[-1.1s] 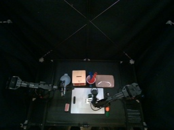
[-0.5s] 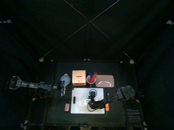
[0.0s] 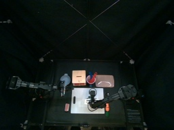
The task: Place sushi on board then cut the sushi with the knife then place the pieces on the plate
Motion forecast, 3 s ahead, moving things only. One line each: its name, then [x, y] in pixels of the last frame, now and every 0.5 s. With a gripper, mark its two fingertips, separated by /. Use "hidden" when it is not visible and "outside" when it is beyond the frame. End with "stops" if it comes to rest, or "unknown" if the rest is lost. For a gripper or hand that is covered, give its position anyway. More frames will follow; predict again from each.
right gripper: [88, 100]/[93, 100] [91, 92]/[96, 90] [94, 84]/[97, 81] [95, 78]/[95, 76] [94, 74]/[92, 72] [93, 75]/[90, 73] [92, 76]/[90, 74]

